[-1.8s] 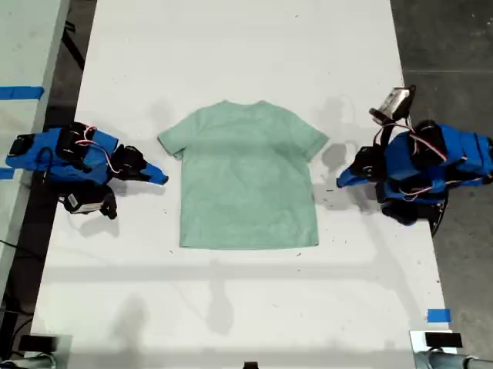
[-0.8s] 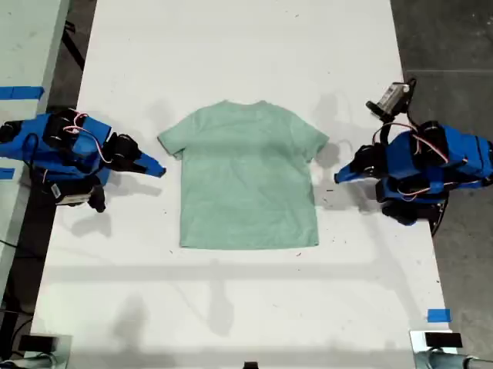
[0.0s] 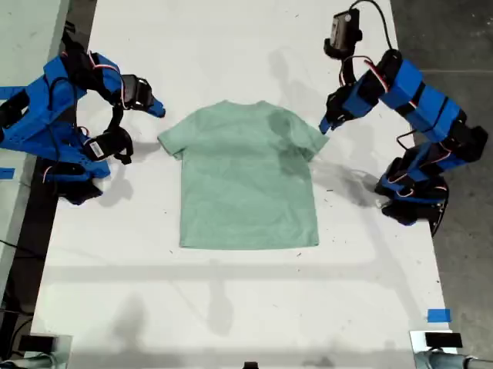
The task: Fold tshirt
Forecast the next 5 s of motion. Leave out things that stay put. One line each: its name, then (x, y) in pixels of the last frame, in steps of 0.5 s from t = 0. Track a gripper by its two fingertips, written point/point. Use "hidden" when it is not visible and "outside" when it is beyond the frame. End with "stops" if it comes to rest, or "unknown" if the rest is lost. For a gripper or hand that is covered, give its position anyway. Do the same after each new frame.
robot's left gripper: (160, 112)/(160, 112) (159, 114)/(159, 114) (162, 117)/(162, 117) (159, 122)/(159, 122) (159, 122)/(159, 122) (159, 122)/(159, 122) (161, 123)/(167, 123) (166, 117)/(184, 117) (168, 127)/(188, 129) (170, 124)/(171, 124) (188, 110)/(189, 110)
robot's right gripper: (332, 124)/(326, 126) (337, 124)/(314, 133) (336, 138)/(314, 146) (332, 133)/(328, 134) (322, 119)/(321, 120) (272, 134)/(271, 134) (286, 118)/(267, 125) (318, 116)/(302, 122) (326, 121)/(311, 126) (333, 125)/(318, 130) (335, 126)/(321, 130)

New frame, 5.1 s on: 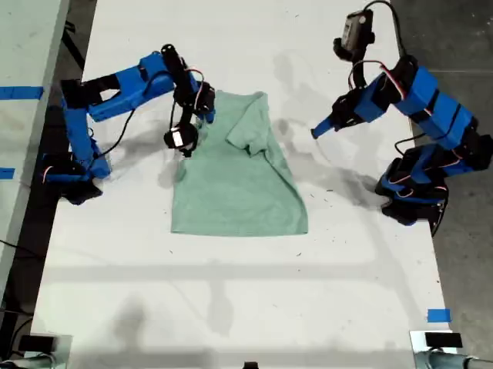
robot's left gripper: (209, 117)/(209, 117) (231, 123)/(248, 126) (207, 118)/(229, 121) (182, 171)/(201, 173) (173, 185)/(193, 188) (171, 185)/(192, 188) (170, 183)/(190, 186) (170, 183)/(190, 186) (170, 183)/(190, 186) (170, 182)/(190, 186) (167, 186)/(186, 188)
robot's right gripper: (335, 126)/(321, 130) (336, 129)/(322, 132) (333, 143)/(321, 147) (326, 173)/(314, 178) (322, 189)/(308, 195) (312, 202)/(295, 208) (310, 206)/(306, 208) (307, 203)/(306, 204) (281, 205)/(280, 205) (265, 200)/(244, 210) (300, 149)/(283, 154)

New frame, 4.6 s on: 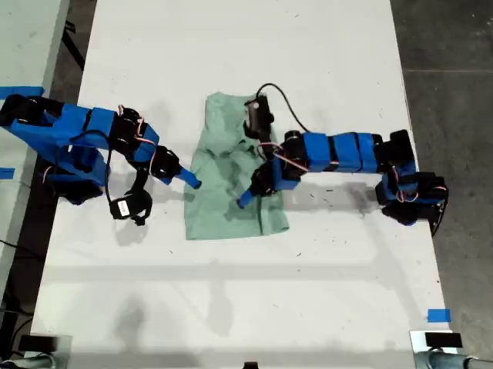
light green t-shirt: (236, 168) (236, 168) (236, 168) (236, 168) (236, 168) (236, 168) (236, 168) (236, 168) (224, 167) stops
robot's left gripper: (170, 182)/(190, 186) (167, 188)/(186, 190) (177, 212)/(194, 217) (175, 199)/(176, 199) (171, 175)/(171, 175) (173, 175)/(179, 175) (175, 197)/(196, 200) (179, 218)/(199, 223) (175, 207)/(176, 207) (166, 190)/(166, 190) (206, 207)/(207, 207)
robot's right gripper: (266, 194)/(245, 204) (304, 149)/(286, 153) (312, 152)/(296, 157) (315, 156)/(301, 160) (314, 157)/(300, 160) (314, 159)/(300, 163) (317, 160)/(305, 163) (319, 162)/(307, 165) stops

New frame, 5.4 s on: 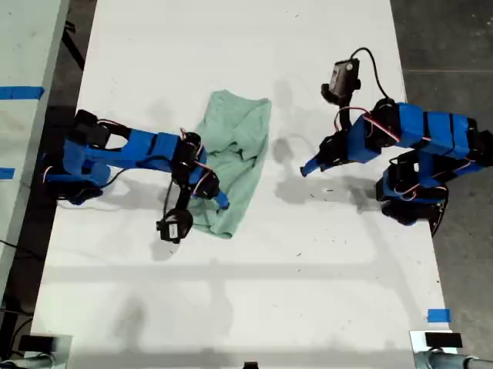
light green t-shirt: (226, 163) (226, 163) (226, 163) (226, 163) (226, 163) (226, 163) (226, 162) (222, 176) (219, 190) (218, 181) (218, 170)
robot's left gripper: (198, 197)/(218, 204) (164, 174)/(184, 177) (160, 179)/(179, 180) (167, 190)/(184, 195) (173, 203)/(191, 208) (177, 205)/(194, 211) (188, 210)/(192, 212) (187, 235)/(188, 235) (192, 262)/(192, 263) (198, 206)/(198, 206) (203, 162)/(204, 162)
robot's right gripper: (322, 167)/(310, 169) (320, 172)/(309, 174) (282, 198)/(269, 202) (250, 221)/(232, 228) (245, 227)/(227, 234) (239, 225)/(222, 231) (234, 227)/(229, 229) (250, 240)/(249, 240) (261, 257)/(260, 258) (245, 193)/(244, 193) (238, 159)/(236, 159)

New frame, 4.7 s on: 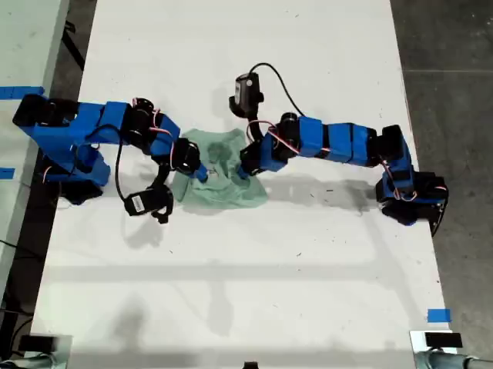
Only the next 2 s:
robot's left gripper: (201, 178)/(202, 178) (195, 140)/(211, 137) (148, 104)/(163, 93) (165, 143)/(168, 139) (166, 168)/(169, 165)
robot's right gripper: (243, 171)/(242, 172) (245, 146)/(227, 152) (310, 109)/(294, 110) (335, 161)/(326, 160) (335, 183)/(332, 182)

